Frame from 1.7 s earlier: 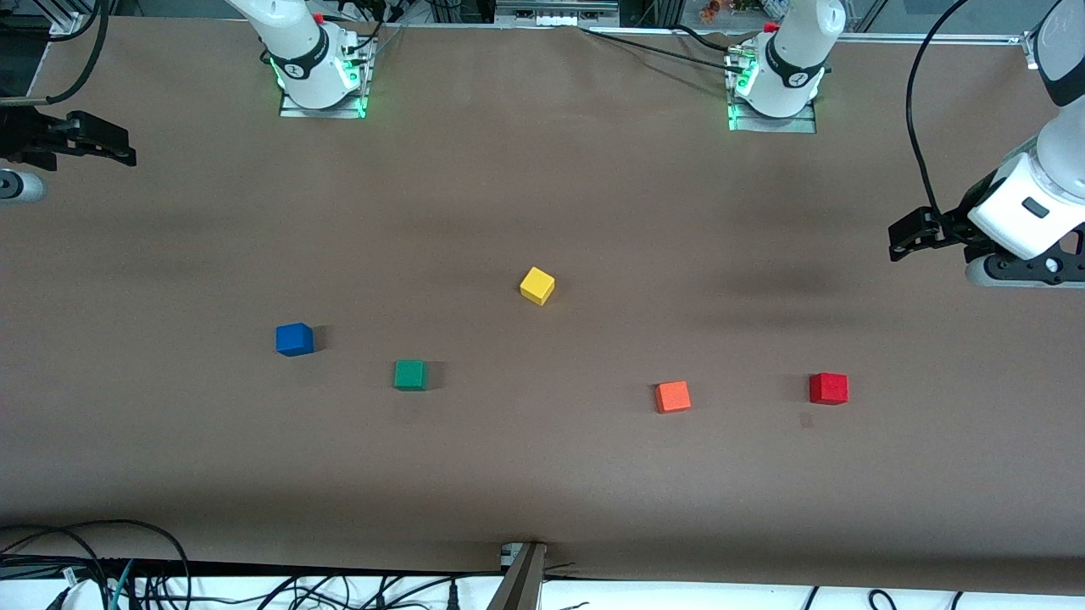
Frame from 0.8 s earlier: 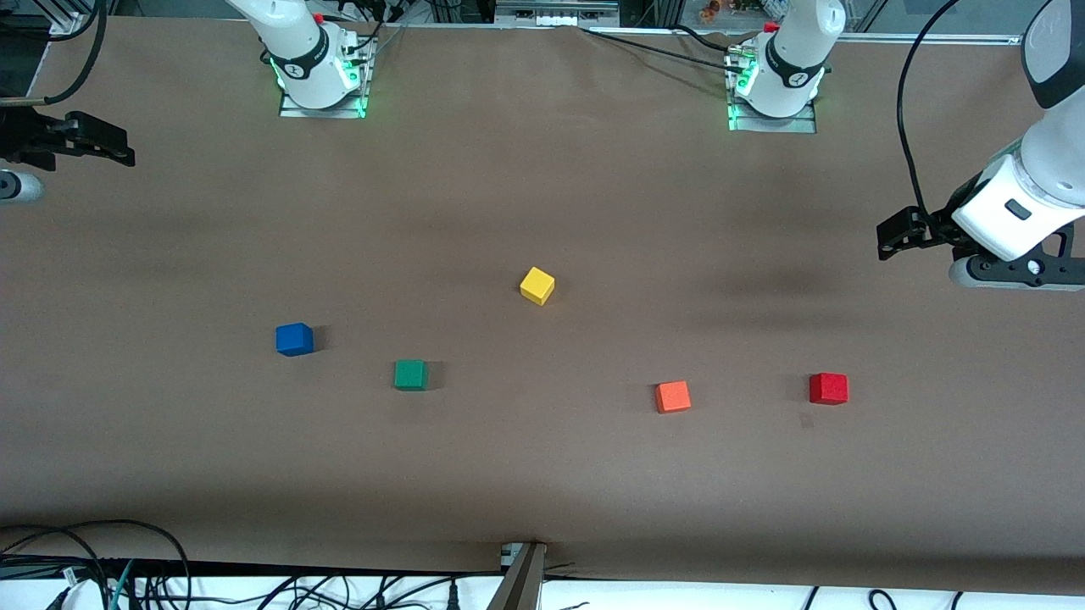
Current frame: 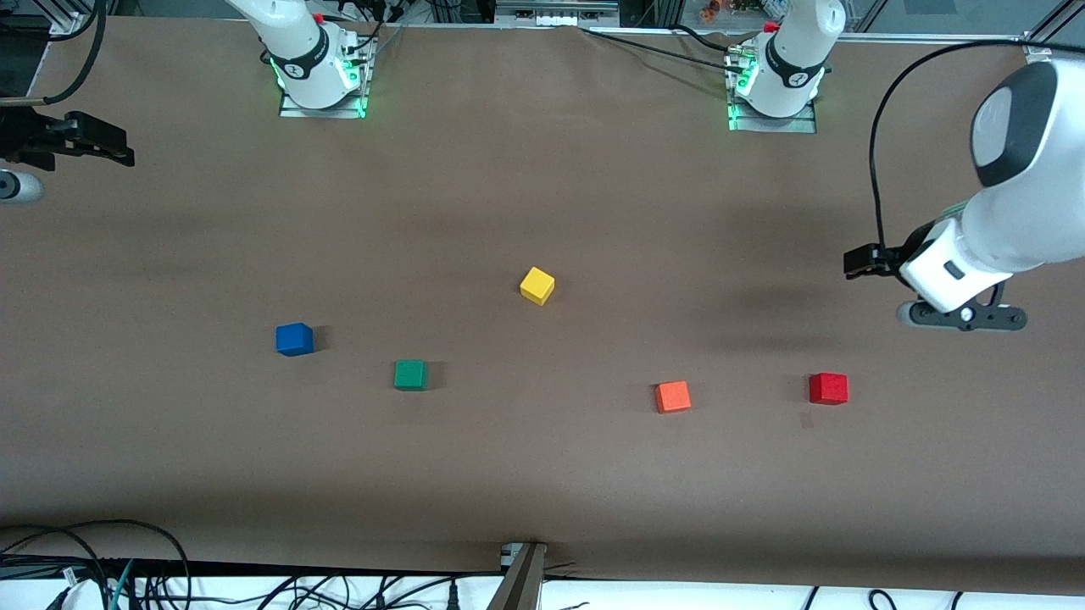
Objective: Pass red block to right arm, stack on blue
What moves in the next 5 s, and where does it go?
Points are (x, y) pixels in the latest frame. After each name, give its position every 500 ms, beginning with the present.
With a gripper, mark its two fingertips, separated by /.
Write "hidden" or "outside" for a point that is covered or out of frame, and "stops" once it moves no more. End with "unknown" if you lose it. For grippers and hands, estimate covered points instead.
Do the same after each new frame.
red block: (829, 388) (829, 388) (829, 388) (829, 388) (828, 388) (827, 388) (819, 388) (813, 391) (757, 383) (683, 358) (615, 327)
robot's left gripper: (848, 273)/(910, 276) (817, 346)/(870, 349) (829, 385)/(880, 392) (810, 391)/(858, 399) (803, 384)/(850, 391) (805, 385)/(842, 391) (805, 386)/(832, 391) (798, 388)/(826, 395) (747, 377)/(776, 390) (668, 346)/(695, 363) (600, 312)/(623, 335)
robot's right gripper: (56, 163)/(129, 159) (55, 164)/(128, 160) (55, 164)/(128, 160) (55, 164)/(127, 160) (55, 164)/(127, 160) (55, 164)/(127, 160) (55, 164)/(127, 160) (63, 169)/(134, 165) (112, 198)/(174, 191) (206, 226)/(251, 214) (305, 253)/(326, 247)

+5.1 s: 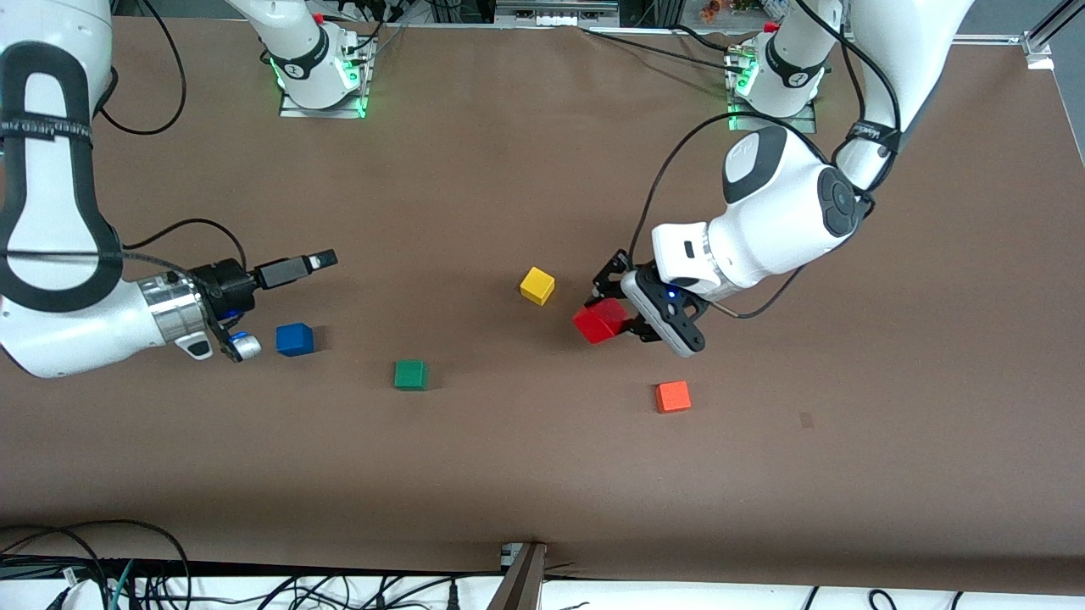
red block: (600, 320) (547, 305) (493, 291) (455, 278) (443, 272) (436, 276) (432, 280) (431, 281) (420, 285) (383, 299) (334, 318)
robot's left gripper: (585, 303)/(607, 329) (521, 272)/(535, 305) (459, 265)/(472, 301) (451, 262)/(463, 298) (431, 249)/(443, 285) (430, 261)/(442, 296) (425, 263)/(437, 298) (426, 253)/(446, 309) (450, 256)/(473, 319) (532, 260)/(554, 321) (626, 279)/(666, 327)
robot's right gripper: (321, 260)/(336, 256) (384, 281)/(381, 286) (446, 280)/(431, 290) (438, 279)/(411, 291) (441, 282)/(407, 295) (450, 277)/(418, 289) (451, 278)/(430, 285) (450, 279)/(431, 286) (445, 282)/(428, 288) (404, 298)/(401, 294) (338, 325)/(354, 317)

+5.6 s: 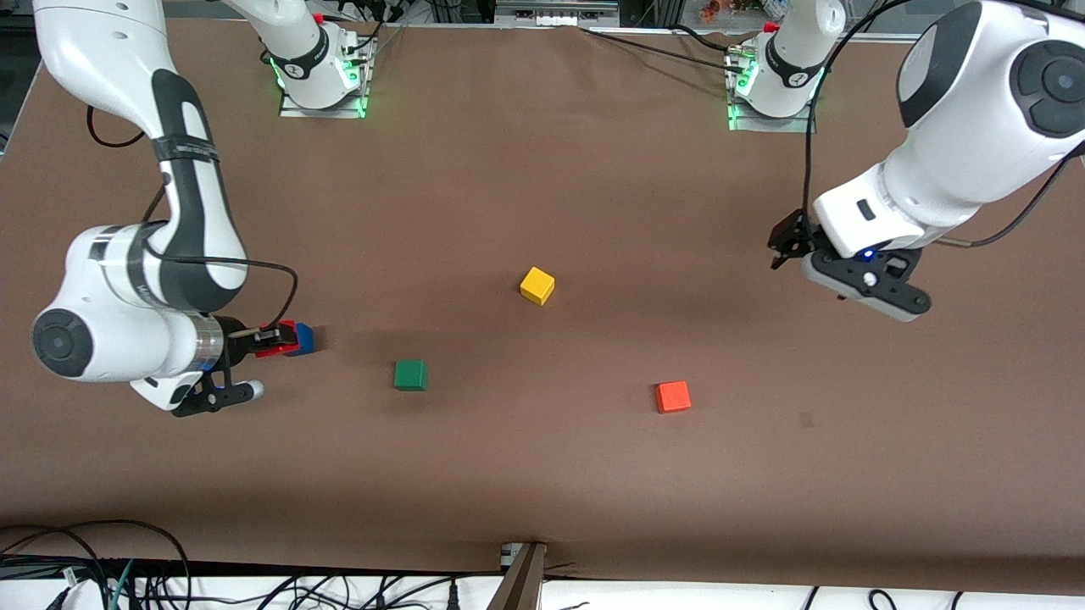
robot's left gripper: (778, 262)/(839, 289) (853, 216)/(919, 231) (903, 225)/(971, 233) (906, 240)/(974, 245) (907, 235)/(975, 238) stops
robot's right gripper: (264, 347)/(292, 340) (269, 347)/(298, 343) (271, 341)/(299, 337) (268, 341)/(297, 337) (266, 340)/(295, 337) (267, 339)/(295, 335) (267, 340)/(295, 337) (254, 343)/(301, 337) (225, 332)/(278, 324) (154, 298)/(216, 293) (100, 255)/(167, 252)

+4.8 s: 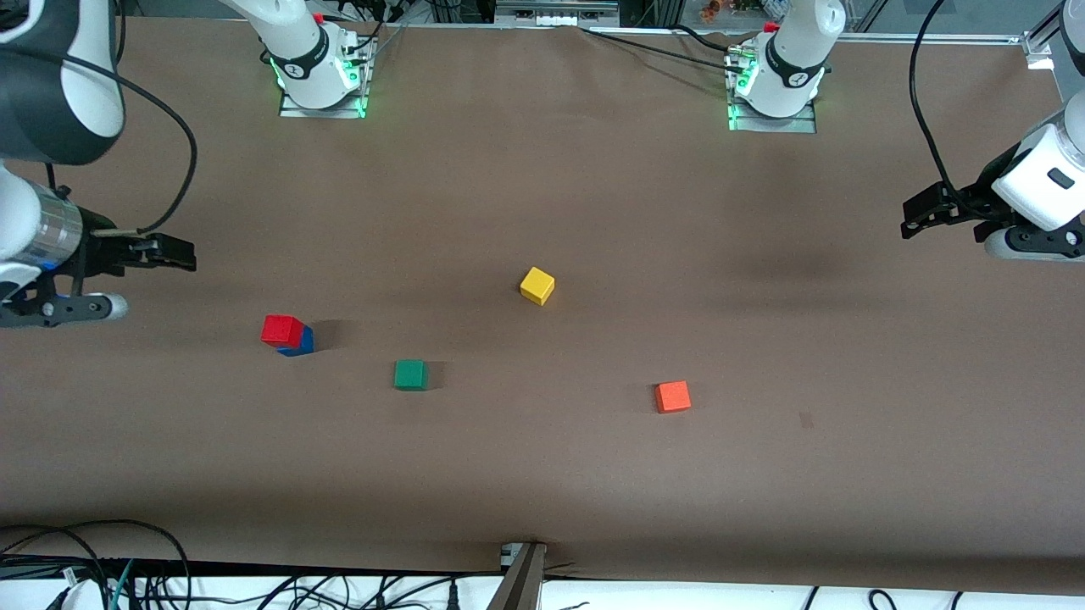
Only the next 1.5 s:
robot's right gripper: (124, 269)/(189, 265) (78, 222)/(146, 218) (31, 168)/(104, 165) (54, 164)/(127, 160)

